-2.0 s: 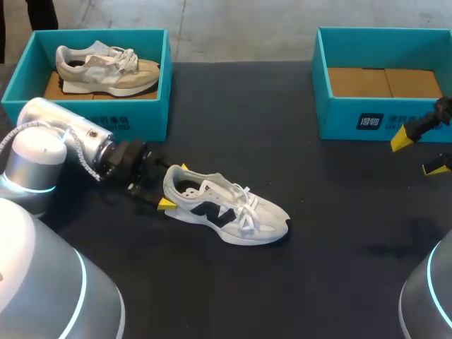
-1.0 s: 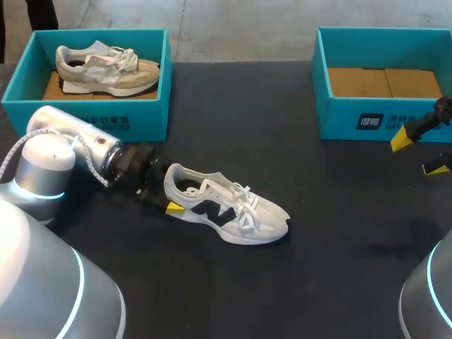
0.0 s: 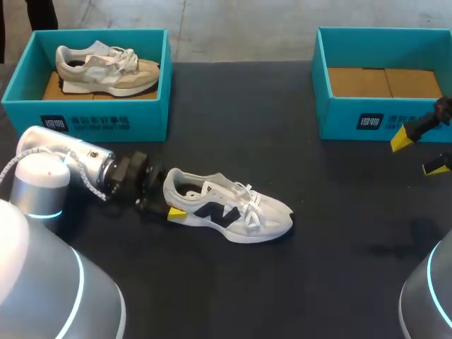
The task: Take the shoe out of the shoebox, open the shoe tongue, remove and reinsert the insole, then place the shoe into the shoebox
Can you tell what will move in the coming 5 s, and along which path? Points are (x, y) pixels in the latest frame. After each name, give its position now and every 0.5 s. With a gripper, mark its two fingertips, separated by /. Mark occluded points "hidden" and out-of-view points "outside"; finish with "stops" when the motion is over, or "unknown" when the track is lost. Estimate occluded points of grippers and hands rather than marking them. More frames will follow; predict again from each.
robot's left gripper: (195, 188)/(185, 212) (195, 196)/(188, 221) (194, 198)/(189, 223) stops
robot's right gripper: (393, 149)/(422, 169) (393, 149)/(422, 169) (393, 149)/(422, 169) (393, 149)/(422, 169) (393, 149)/(422, 169) (393, 149)/(422, 169) (381, 147)/(412, 165) (317, 151)/(358, 160) (267, 155)/(311, 161) (237, 161)/(282, 165) (227, 163)/(273, 162)

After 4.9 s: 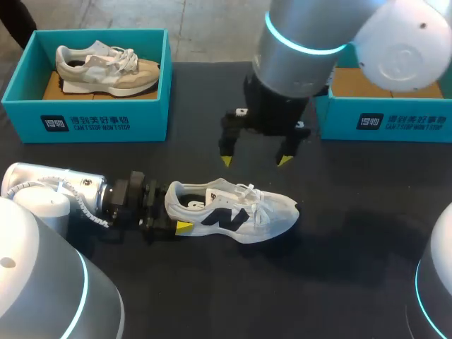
robot's right gripper: (230, 162)/(276, 163) (204, 166)/(248, 158) (184, 179)/(225, 166) (183, 187)/(220, 173) (194, 194)/(225, 177) (200, 198)/(229, 182) (207, 202)/(236, 185) (216, 201)/(244, 185) (223, 197)/(251, 180) (227, 194)/(257, 179) (236, 190)/(262, 179)

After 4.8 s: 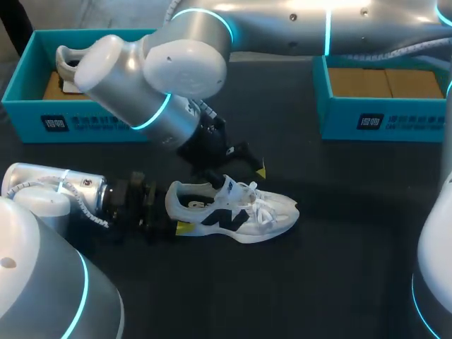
robot's right gripper: (235, 189)/(263, 176) (239, 194)/(253, 188) (233, 191)/(249, 185) (234, 193)/(239, 192) (235, 185)/(236, 185) (249, 182)/(250, 182) (264, 184)/(264, 183) (278, 185)/(279, 184) (281, 189)/(283, 189) (269, 179)/(294, 175) (239, 164)/(278, 157)

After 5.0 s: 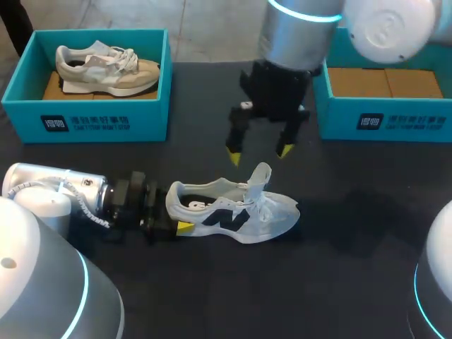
robot's right gripper: (239, 164)/(278, 157) (198, 155)/(233, 145) (194, 157)/(196, 155) (197, 164)/(197, 164) (212, 166)/(212, 166) (216, 179)/(216, 179) (212, 177)/(212, 177) (210, 191)/(210, 191) (211, 193)/(211, 193) (219, 198)/(219, 198) (224, 204)/(224, 204)

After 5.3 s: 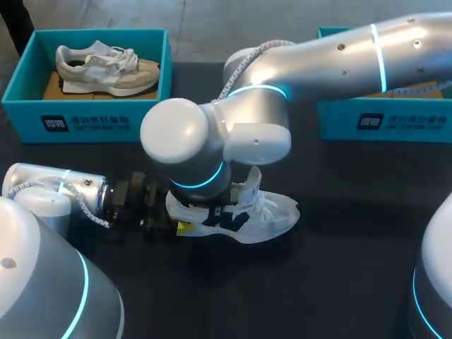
robot's right gripper: (226, 207)/(226, 207) (229, 211)/(231, 198) (230, 214)/(232, 201) (230, 216)/(232, 206) (229, 217)/(229, 213) (228, 219)/(228, 218) (227, 218)/(227, 218) (227, 213)/(227, 212) (231, 208)/(231, 208) (233, 202)/(234, 202) (227, 207)/(230, 187)

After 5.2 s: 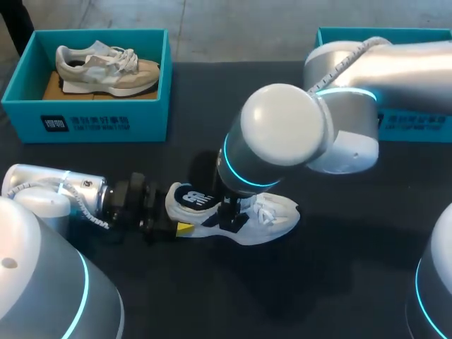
black insole: (230, 210) (229, 210) (229, 210) (229, 210) (229, 210) (229, 210) (229, 210) (228, 209) (224, 202) (218, 190) (213, 180)
robot's right gripper: (223, 210)/(227, 178) (215, 202)/(218, 175) (207, 193)/(209, 174) (202, 191)/(202, 175) (204, 191)/(203, 176) (202, 194)/(201, 181) (200, 198)/(199, 189) (197, 196)/(197, 195) (195, 188)/(195, 187) (192, 169)/(192, 167) (188, 145)/(188, 144)

